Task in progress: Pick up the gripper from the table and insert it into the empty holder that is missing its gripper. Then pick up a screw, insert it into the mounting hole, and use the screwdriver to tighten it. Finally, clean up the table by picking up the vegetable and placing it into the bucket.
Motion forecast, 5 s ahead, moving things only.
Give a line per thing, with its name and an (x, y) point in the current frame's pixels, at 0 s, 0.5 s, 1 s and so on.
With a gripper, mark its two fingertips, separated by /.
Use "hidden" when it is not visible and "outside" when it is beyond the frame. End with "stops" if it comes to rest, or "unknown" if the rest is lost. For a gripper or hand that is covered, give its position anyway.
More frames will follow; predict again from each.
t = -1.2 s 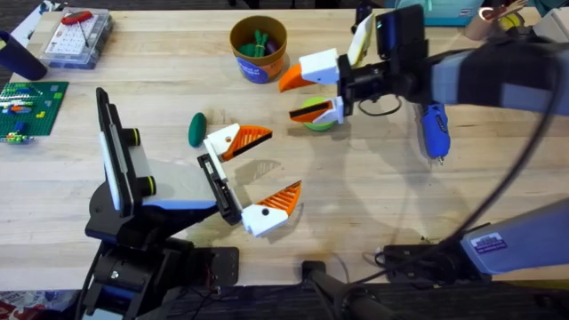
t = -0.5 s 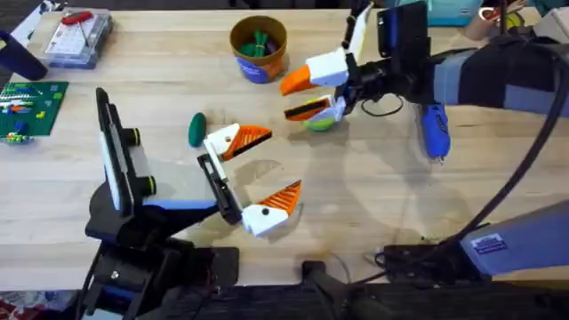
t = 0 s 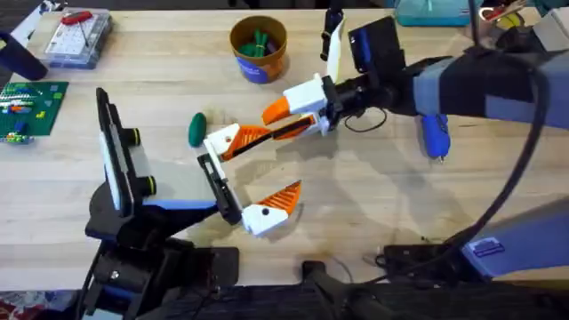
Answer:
robot's right gripper: (268, 121)/(276, 135) (262, 121)/(269, 134) (259, 126)/(265, 140) (263, 133)/(263, 133) (263, 132)/(263, 132) (260, 128)/(260, 128) (257, 121)/(257, 121) (257, 123)/(257, 123) stops

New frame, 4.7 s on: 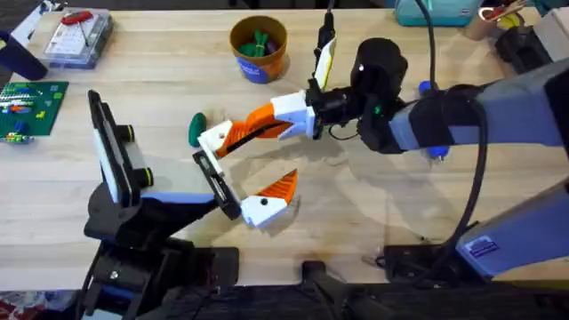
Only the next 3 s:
robot's right gripper: (254, 126)/(254, 126) (255, 126)/(255, 126) (253, 126)/(253, 126) (250, 123)/(253, 130) (244, 114)/(255, 138) (283, 93)/(300, 116) (363, 97)/(402, 89)

